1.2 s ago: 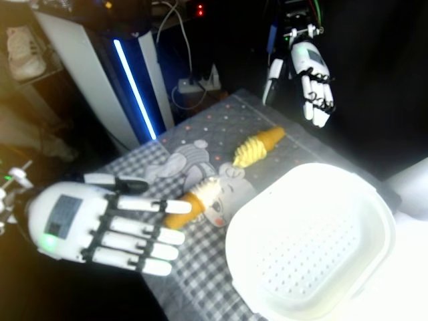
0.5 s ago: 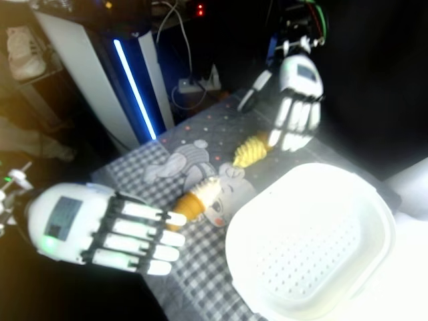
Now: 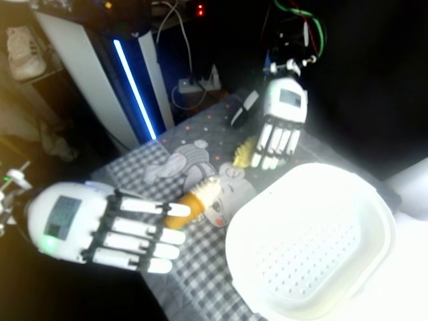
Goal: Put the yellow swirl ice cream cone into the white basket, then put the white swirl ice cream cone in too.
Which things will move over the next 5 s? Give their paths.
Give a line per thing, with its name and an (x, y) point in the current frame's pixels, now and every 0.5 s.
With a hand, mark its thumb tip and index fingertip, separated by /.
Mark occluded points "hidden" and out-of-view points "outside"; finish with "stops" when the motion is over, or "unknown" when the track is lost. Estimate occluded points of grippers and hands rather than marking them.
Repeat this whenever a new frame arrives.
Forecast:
yellow swirl ice cream cone: (258, 147) (254, 147) (279, 161) (310, 178) (321, 190) (320, 199) (319, 208) stops
white swirl ice cream cone: (194, 203) (194, 203) (195, 204) (196, 205) (197, 206) (197, 207) (197, 207) (197, 207) (196, 205) (188, 202) (172, 205)
left robot hand: (139, 204)/(189, 211) (139, 203)/(190, 211) (143, 204)/(193, 212) (148, 204)/(197, 213) (155, 199)/(203, 204) (163, 192)/(211, 190) (171, 184)/(219, 175) (179, 190)/(223, 187) (185, 198)/(224, 202) (178, 198)/(215, 208) (158, 201)/(199, 215)
right robot hand: (233, 126)/(254, 166) (241, 139)/(258, 166) (262, 154)/(289, 181) (286, 171)/(328, 200) (290, 162)/(336, 188) (280, 136)/(324, 156) (270, 110)/(313, 123) (265, 105)/(309, 119) (263, 105)/(307, 121) stops

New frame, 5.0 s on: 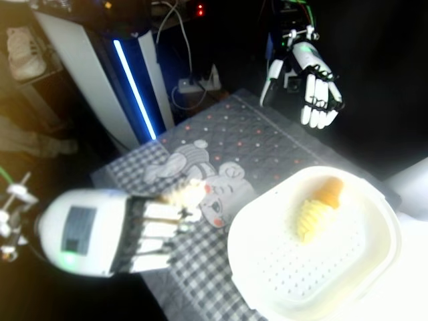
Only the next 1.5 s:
white swirl ice cream cone: (172, 205) (249, 201) (268, 216) (272, 237)
left robot hand: (158, 201)/(199, 215) (244, 197)/(290, 212) (260, 175)/(330, 176) (260, 149)/(357, 132)
right robot hand: (261, 105)/(304, 124) (261, 103)/(302, 121) (264, 98)/(308, 109) (268, 92)/(315, 94)

